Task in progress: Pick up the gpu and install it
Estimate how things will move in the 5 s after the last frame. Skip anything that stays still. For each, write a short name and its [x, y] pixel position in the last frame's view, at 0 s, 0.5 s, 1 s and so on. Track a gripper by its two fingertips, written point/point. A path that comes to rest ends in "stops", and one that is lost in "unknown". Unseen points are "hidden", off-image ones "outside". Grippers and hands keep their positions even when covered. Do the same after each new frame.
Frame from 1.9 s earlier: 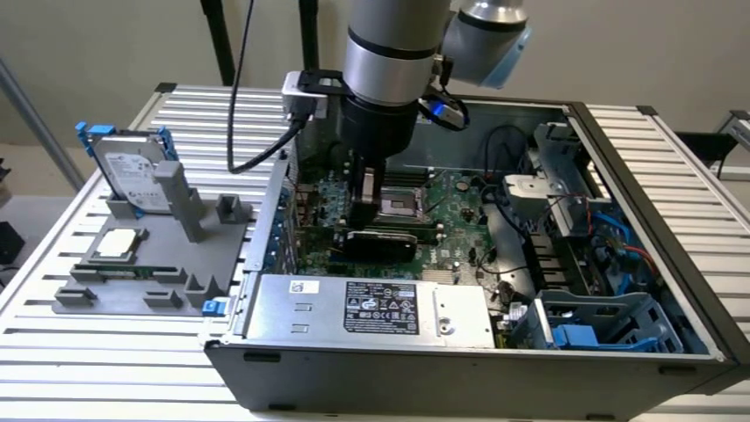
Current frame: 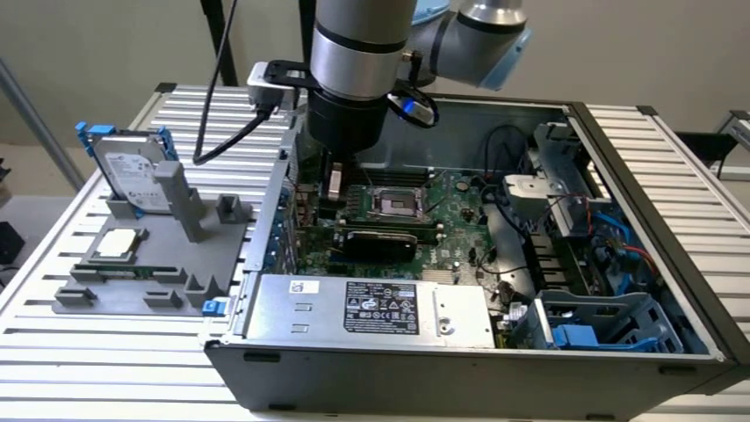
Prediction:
gripper: [325, 215]/[325, 215] [315, 214]/[315, 214] [307, 213]/[307, 213] [304, 212]/[304, 213] [301, 212]/[301, 212] [299, 211]/[299, 211] [297, 210]/[296, 211] [296, 211]/[296, 211] [296, 210]/[296, 211] [303, 208]/[303, 209] [315, 211]/[315, 211]

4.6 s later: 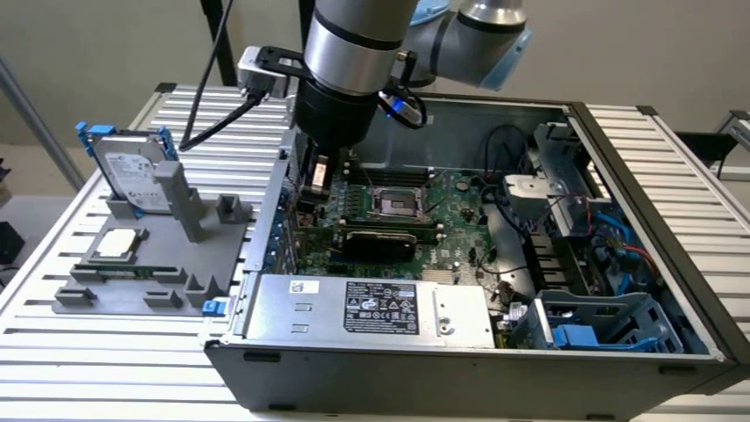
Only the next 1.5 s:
gripper: [304, 209]/[304, 209] [318, 211]/[318, 212] [332, 213]/[332, 214] [343, 214]/[343, 214]

